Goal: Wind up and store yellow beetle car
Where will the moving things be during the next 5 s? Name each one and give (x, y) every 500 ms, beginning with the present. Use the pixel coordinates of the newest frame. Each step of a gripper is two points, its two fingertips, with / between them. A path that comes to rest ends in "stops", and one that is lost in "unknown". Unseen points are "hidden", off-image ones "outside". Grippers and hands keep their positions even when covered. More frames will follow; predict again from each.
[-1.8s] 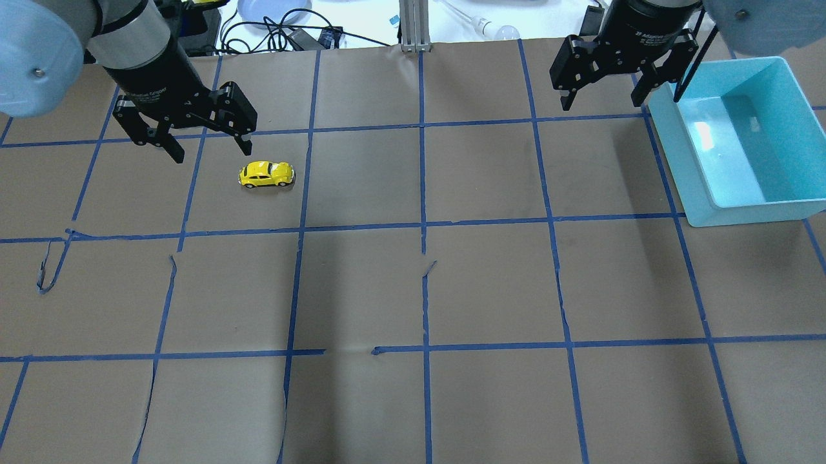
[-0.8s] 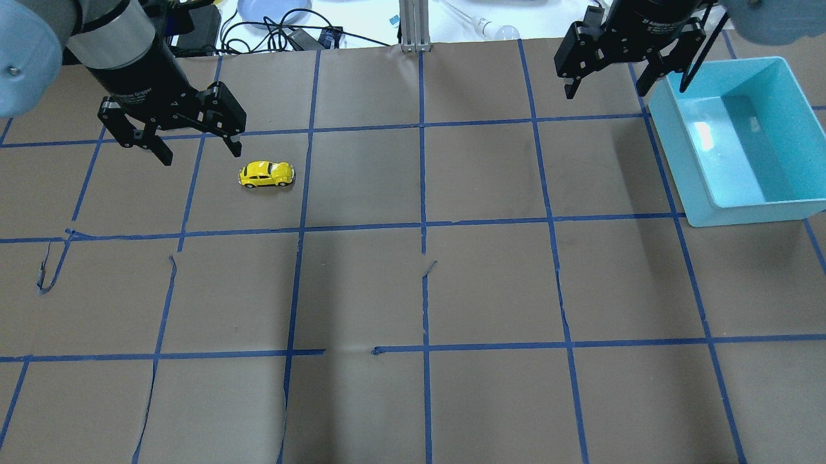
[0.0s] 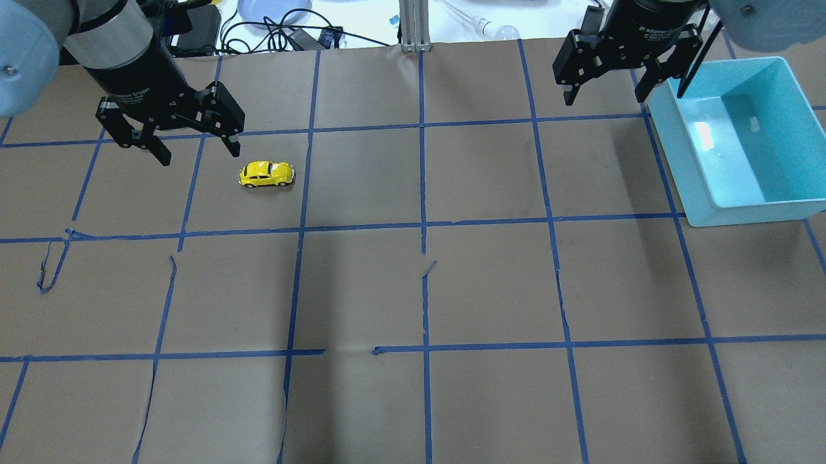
robot's left gripper: (171, 161)/(234, 152) (169, 161)/(232, 152) (167, 161)/(231, 152) (164, 161)/(228, 151) (147, 156)/(206, 143) (168, 163)/(217, 135) (196, 180)/(223, 139) (216, 182)/(231, 141) (244, 187)/(252, 148) (253, 193)/(260, 156) (257, 187)/(261, 162)
robot's right gripper: (571, 101)/(636, 97) (578, 96)/(644, 91) (576, 92)/(642, 87) (574, 80)/(640, 75) stops

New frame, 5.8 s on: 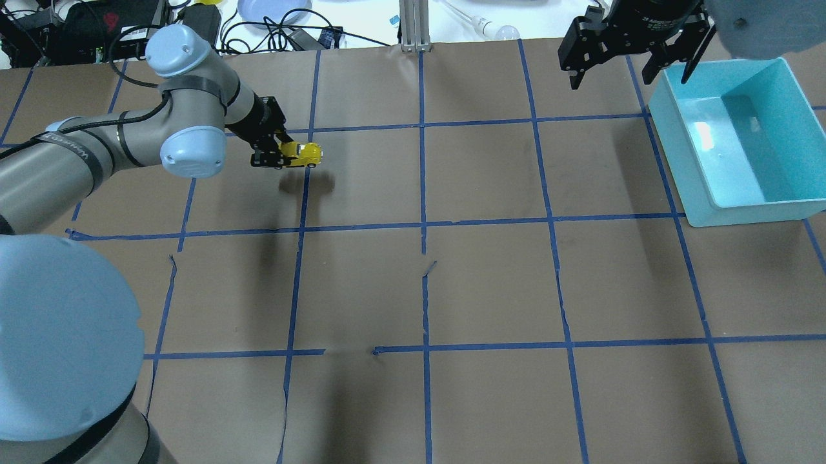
yellow toy beetle car: (296, 155) (349, 169) (347, 170) (328, 167) (306, 163) (280, 163) (247, 165) (216, 166) (282, 162) (380, 153) (510, 140)
robot's left gripper: (322, 164)/(324, 146) (347, 175)/(349, 157) (341, 180)/(345, 163) (320, 168)/(323, 151) (300, 169)/(303, 152) (267, 170)/(271, 153) (232, 173)/(236, 156) (202, 175)/(205, 155) (199, 167)/(204, 128) (185, 151)/(205, 111) (145, 130)/(188, 101)

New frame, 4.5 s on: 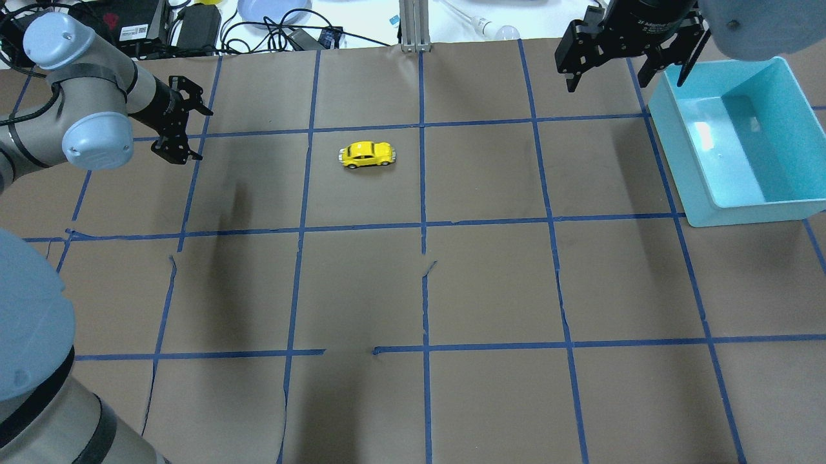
yellow toy beetle car: (366, 155) (497, 141) (621, 129) (621, 129) (621, 129) (621, 129) (621, 129) (621, 129) (621, 129) (625, 128) (649, 116)
robot's left gripper: (189, 152)/(206, 112) (149, 132)/(190, 102) (126, 105)/(180, 85) (153, 105)/(214, 94) (178, 144)/(238, 139) (189, 162)/(249, 158) (177, 158)/(239, 154) stops
robot's right gripper: (573, 87)/(638, 82) (573, 87)/(638, 82) (573, 92)/(637, 87) (594, 102)/(648, 82) (623, 99)/(649, 64) (635, 114)/(633, 73) (636, 135)/(628, 98) (633, 139)/(623, 104) (629, 143)/(618, 109) (626, 138)/(621, 121) (630, 113)/(628, 94)

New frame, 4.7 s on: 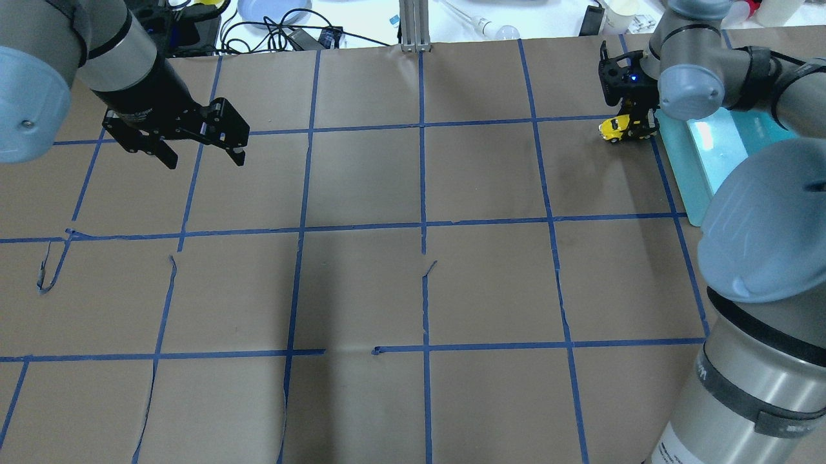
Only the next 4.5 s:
yellow toy beetle car: (627, 128) (668, 107) (708, 99) (735, 115) (732, 125) (719, 133) stops
robot's right gripper: (630, 129)/(626, 111) (644, 105)/(642, 86) (715, 102)/(714, 82) (737, 124)/(733, 105) (734, 136)/(729, 118) (741, 134)/(732, 99) (730, 114)/(730, 75) (672, 94)/(687, 55) (607, 84)/(634, 47) (545, 89)/(593, 62)

